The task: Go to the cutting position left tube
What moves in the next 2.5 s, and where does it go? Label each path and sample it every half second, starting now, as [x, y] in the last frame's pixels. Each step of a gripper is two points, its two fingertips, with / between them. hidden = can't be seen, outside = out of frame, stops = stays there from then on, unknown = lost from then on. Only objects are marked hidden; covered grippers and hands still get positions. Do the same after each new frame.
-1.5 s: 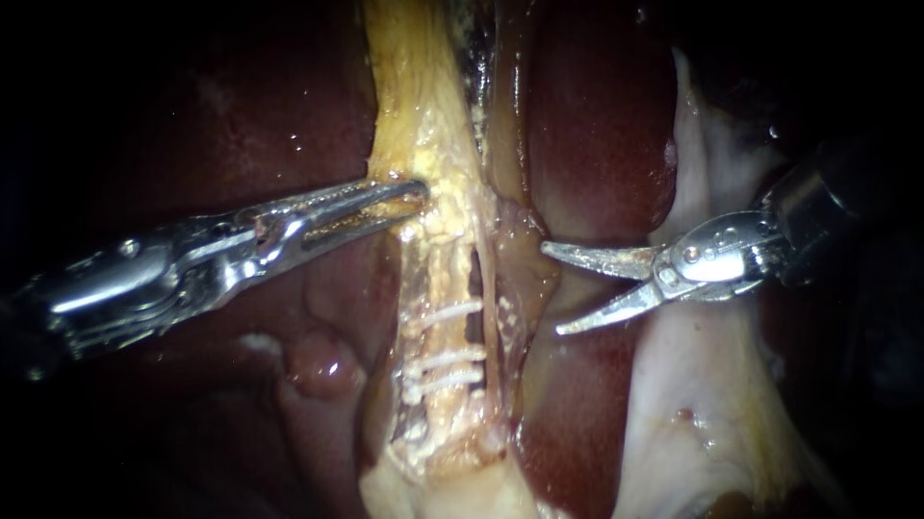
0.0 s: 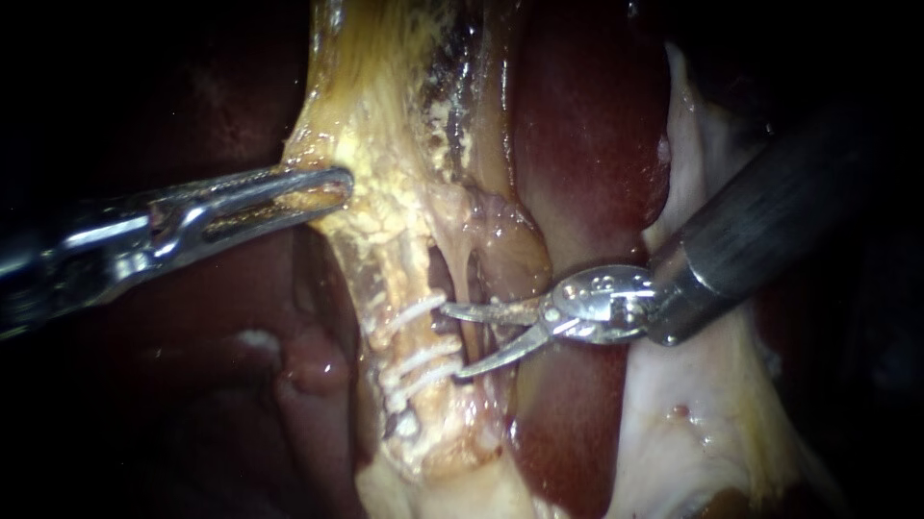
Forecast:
right gripper: [440, 308]/[455, 376] [432, 320]/[434, 381] [422, 331]/[411, 388] [405, 345]/[383, 402] [390, 357]/[371, 412] [378, 360]/[358, 405]

